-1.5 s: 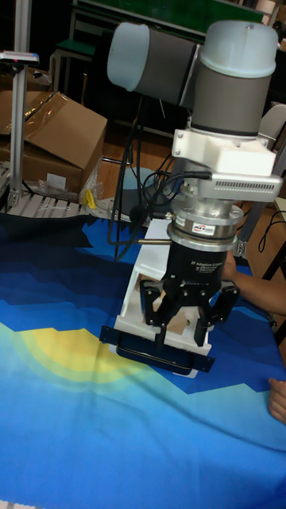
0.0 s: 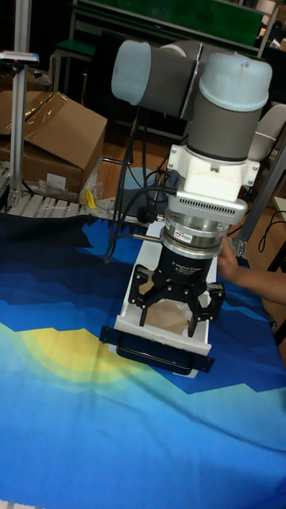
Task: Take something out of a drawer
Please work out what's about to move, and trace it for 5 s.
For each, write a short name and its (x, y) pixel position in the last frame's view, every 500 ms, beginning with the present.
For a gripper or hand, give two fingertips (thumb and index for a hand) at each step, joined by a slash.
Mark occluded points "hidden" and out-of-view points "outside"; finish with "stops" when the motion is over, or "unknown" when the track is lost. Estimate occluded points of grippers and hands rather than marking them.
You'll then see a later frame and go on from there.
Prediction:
large wooden block: (168, 315) (168, 315) (168, 315) (167, 316) (166, 317) (165, 319) (162, 320) (161, 321) (161, 321) (160, 322) (163, 315)
white drawer with black handle: (164, 326) (164, 326) (164, 326) (164, 327) (164, 327) (162, 328) (159, 329) (156, 330) stops
black two-finger gripper: (142, 326)/(190, 336) (142, 324)/(189, 334) (142, 322)/(187, 332) (147, 328)/(178, 335) (152, 334)/(169, 338) (151, 336)/(168, 340) (141, 331)/(179, 340) (136, 328)/(185, 339) (138, 327)/(181, 336) (140, 329)/(178, 339) (144, 323)/(180, 333)

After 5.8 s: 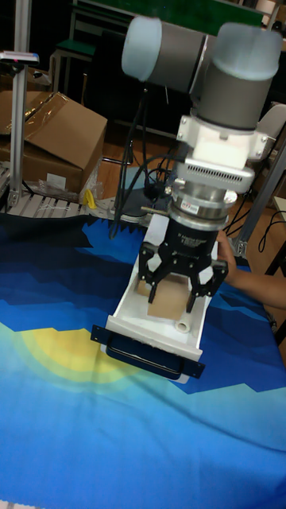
large wooden block: (169, 297) (155, 287) (141, 276) (127, 266) (85, 271) (62, 303) (38, 334) (31, 331) (28, 354) (27, 383) (25, 399)
black two-finger gripper: (151, 303)/(189, 312) (137, 293)/(176, 302) (123, 282)/(164, 292) (109, 272)/(152, 282) (64, 278)/(110, 284) (39, 313)/(87, 317) (13, 346)/(61, 349) (7, 342)/(53, 346) (5, 366)/(50, 370) (4, 398)/(48, 400) (3, 413)/(44, 414)

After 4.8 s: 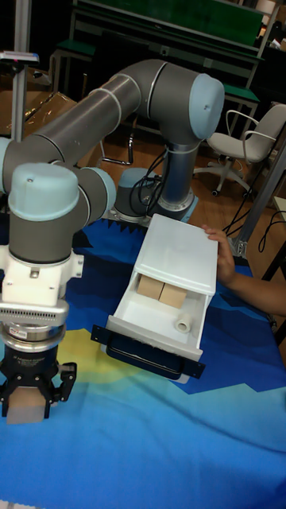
large wooden block: (26, 400) (23, 398) (21, 396) stops
black two-finger gripper: (4, 416)/(46, 418) (2, 409)/(40, 409) (5, 399)/(37, 399) (17, 388)/(39, 387) (29, 376)/(41, 376) (53, 359)/(58, 360) (95, 335)/(100, 336) (112, 322)/(117, 323) (122, 313)/(128, 314) (133, 303)/(138, 304) (137, 287)/(143, 288)
human hand on the right: outside outside outside outside outside (278, 399)/(273, 404) (281, 398)/(279, 406) (283, 398)/(281, 407) stops

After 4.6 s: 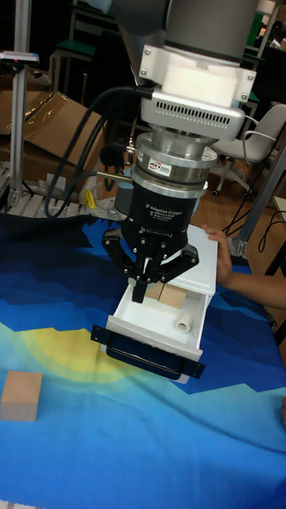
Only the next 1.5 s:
black two-finger gripper: (135, 301)/(140, 302) (138, 283)/(143, 284) (141, 265)/(146, 265) (142, 257)/(147, 258)

